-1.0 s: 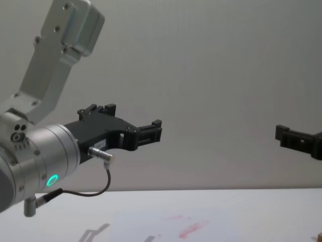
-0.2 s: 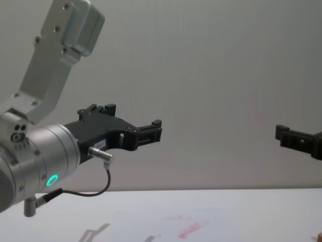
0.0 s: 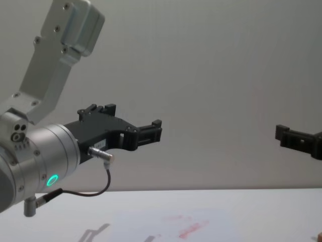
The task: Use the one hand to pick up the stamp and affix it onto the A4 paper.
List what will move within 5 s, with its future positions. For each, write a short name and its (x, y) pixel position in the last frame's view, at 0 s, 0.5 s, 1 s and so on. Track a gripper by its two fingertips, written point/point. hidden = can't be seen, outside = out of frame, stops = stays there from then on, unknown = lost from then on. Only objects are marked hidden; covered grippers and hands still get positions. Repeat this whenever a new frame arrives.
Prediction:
brown wooden stamp: (320, 238) (320, 238) (320, 238) (320, 238) (320, 238) (320, 238) (320, 238) (321, 238) (320, 238) (307, 223) (243, 201)
right gripper: (279, 132)/(321, 117) (288, 136)/(321, 122) (314, 169)/(321, 156) outside outside outside outside outside outside (297, 225)/(313, 218) (233, 203)/(249, 196)

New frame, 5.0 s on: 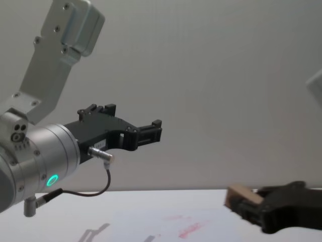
brown wooden stamp: (243, 201) (199, 224) (193, 233) (189, 235) (192, 208) (209, 187) (280, 188) (303, 200) (314, 215) (321, 228) (321, 233)
right gripper: (233, 203)/(249, 196) (190, 227)/(206, 219) (186, 235)/(203, 232) (184, 237)/(201, 236) (185, 210)/(201, 207) (201, 188)/(215, 183) (270, 188)/(286, 182) (297, 201)/(308, 195) (312, 219)/(317, 211) (321, 229)/(321, 221) outside

